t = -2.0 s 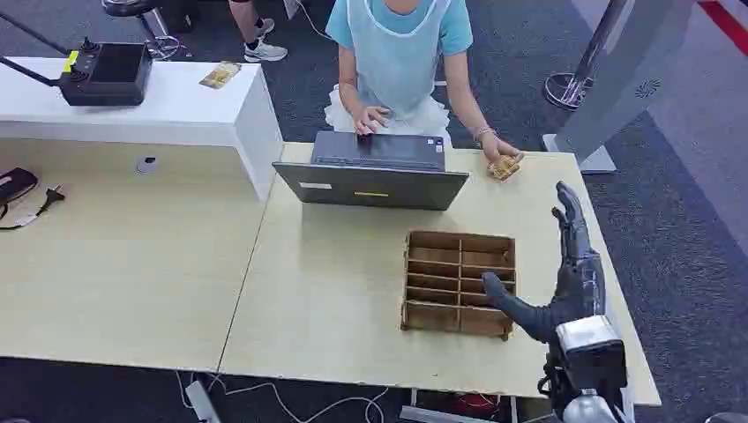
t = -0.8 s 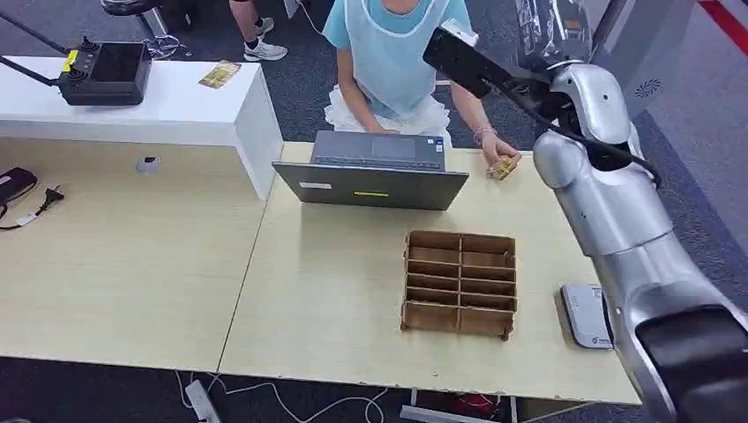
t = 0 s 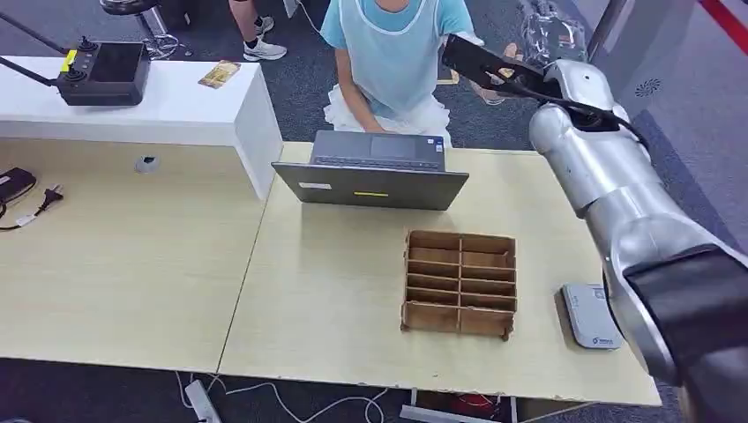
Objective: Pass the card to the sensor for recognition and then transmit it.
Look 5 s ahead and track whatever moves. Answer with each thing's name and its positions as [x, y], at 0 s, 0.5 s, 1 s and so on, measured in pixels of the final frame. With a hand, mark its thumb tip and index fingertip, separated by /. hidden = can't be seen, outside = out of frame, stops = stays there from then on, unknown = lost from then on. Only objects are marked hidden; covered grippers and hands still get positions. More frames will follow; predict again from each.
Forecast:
yellow printed card: [504, 72] [516, 66] [527, 62] [540, 52] [552, 49] [579, 31] [606, 30] [614, 70] [610, 156] [629, 225] [653, 260]
robot hand: [497, 89]/[525, 5] [506, 94]/[533, 10] [515, 86]/[537, 24] [529, 69]/[540, 42] [545, 62]/[552, 43] [583, 30]/[594, 21] [615, 25]/[632, 13] [625, 68]/[640, 52] [620, 154]/[632, 140] [639, 223]/[649, 212] [665, 259]/[675, 249]
human hand on the right: [512, 47]/[513, 70] [522, 52]/[522, 67] [526, 55]/[528, 70] [528, 47]/[535, 61] [535, 43]/[542, 57] [502, 133]/[512, 134] [489, 168]/[500, 165] stops

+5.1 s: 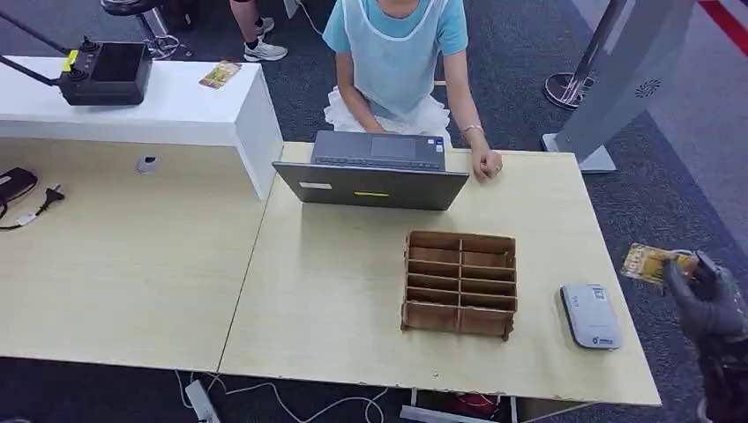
yellow printed card: [658, 265] [652, 279] [646, 293] [640, 301] [634, 305] [625, 312] [619, 315] [621, 318] [616, 315] [617, 302] [628, 274]
robot hand: [671, 265]/[680, 255] [663, 279]/[672, 269] [654, 293]/[664, 284] [649, 300]/[658, 290] [642, 304]/[651, 295] [633, 310]/[642, 301] [626, 313]/[636, 304] [627, 315]/[637, 307] [621, 311]/[632, 304] [623, 298]/[633, 291] [634, 271]/[643, 260]

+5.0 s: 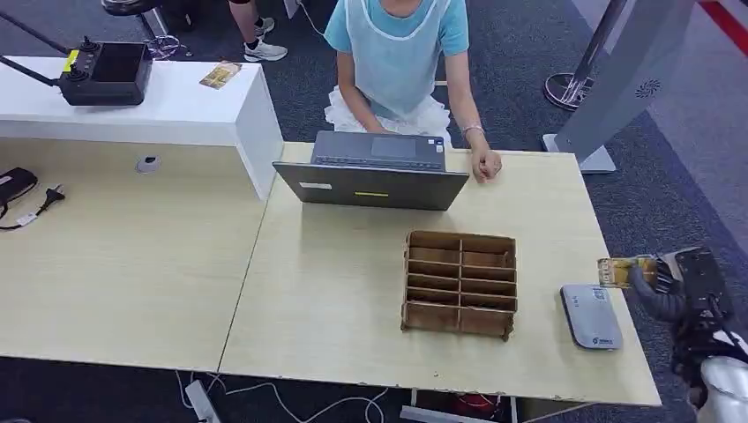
yellow printed card: [629, 272] [631, 218] [628, 146] [620, 78] [601, 37] [556, 60] [526, 73] [520, 73] [517, 77] [515, 80] [507, 78]
robot hand: [635, 269]/[644, 258] [638, 215]/[646, 203] [636, 144]/[644, 128] [625, 81]/[630, 59] [602, 46]/[604, 21] [556, 70]/[557, 46] [525, 84]/[527, 60] [517, 85]/[521, 59] [505, 88]/[522, 58] [492, 90]/[523, 54] [480, 78]/[525, 21]
human hand on the right: [487, 169]/[499, 166] [487, 169]/[499, 166] [487, 169]/[499, 166] [487, 169]/[499, 166] [487, 169]/[499, 166] [487, 169]/[499, 166] [485, 168]/[497, 164] [485, 155]/[497, 152] [497, 119]/[507, 124] [508, 85]/[516, 97] [499, 80]/[513, 94]

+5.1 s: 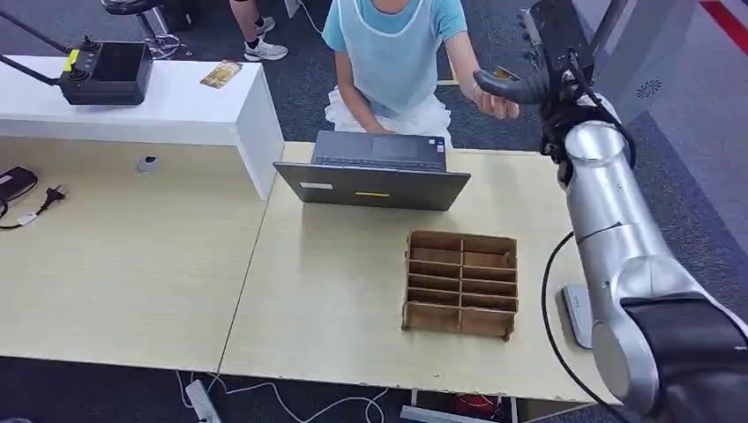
yellow printed card: [506, 77] [500, 98] [490, 129] [483, 153] stops
robot hand: [478, 76]/[525, 16] [519, 112]/[554, 41] [525, 217]/[573, 134] [530, 307]/[585, 217] [526, 335]/[570, 263] [517, 347]/[542, 279] [510, 349]/[524, 282] [497, 347]/[506, 281] [482, 340]/[489, 275] [480, 335]/[488, 272] [485, 333]/[494, 271]
human hand on the right: [498, 79]/[513, 93] [498, 95]/[505, 104] [487, 128]/[495, 134] [478, 154]/[486, 158] stops

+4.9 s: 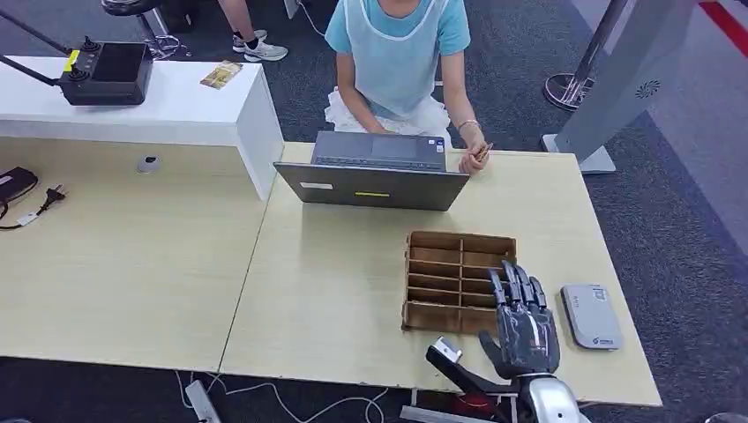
pale yellow printed card: hidden hidden hidden hidden hidden hidden [488, 314] [485, 314] [483, 308] [485, 303] [486, 297]
robot hand: [484, 333]/[493, 271] [487, 333]/[497, 272] [491, 333]/[501, 273] [493, 332]/[503, 279] [493, 330]/[502, 288] [494, 326]/[500, 295] [496, 322]/[498, 303] [493, 321]/[494, 304] [491, 317]/[492, 303] [493, 314]/[493, 300] [496, 309]/[496, 295]

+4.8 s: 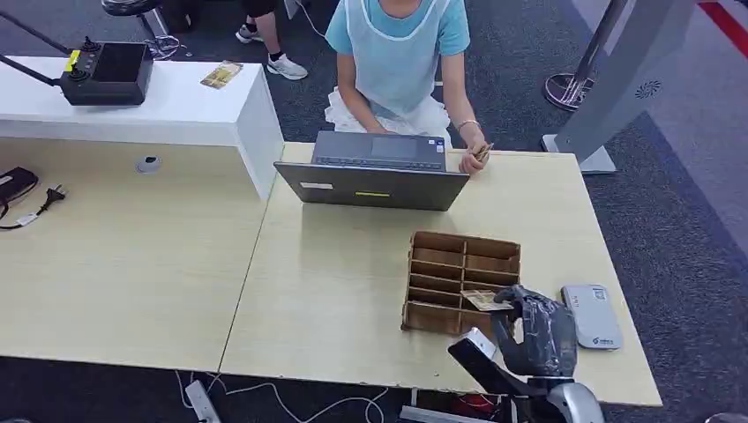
yellow printed card: [484, 152] [484, 152] [484, 152] [484, 152] hidden [484, 152] [486, 152] [495, 148] [507, 131] [508, 124] [503, 129]
pale yellow printed card: [487, 300] [485, 292] [490, 252] [491, 202] [485, 138] hidden hidden [516, 101] [527, 117] [528, 125] [507, 119]
robot hand: [497, 312]/[497, 298] [496, 305]/[496, 290] [506, 265]/[501, 248] [508, 215]/[502, 198] [500, 147]/[496, 130] [496, 93]/[494, 76] [507, 77]/[509, 60] [524, 101]/[532, 82] [534, 117]/[543, 93] [536, 126]/[548, 89] [526, 120]/[572, 61]
human hand on the right: [479, 152]/[487, 157] [479, 152]/[487, 157] [479, 152]/[487, 157] [479, 152]/[487, 157] [479, 152]/[487, 157] [479, 152]/[487, 157] [481, 151]/[489, 158] [492, 146]/[498, 157] [514, 126]/[520, 138] [516, 116]/[522, 128] [503, 119]/[520, 130]

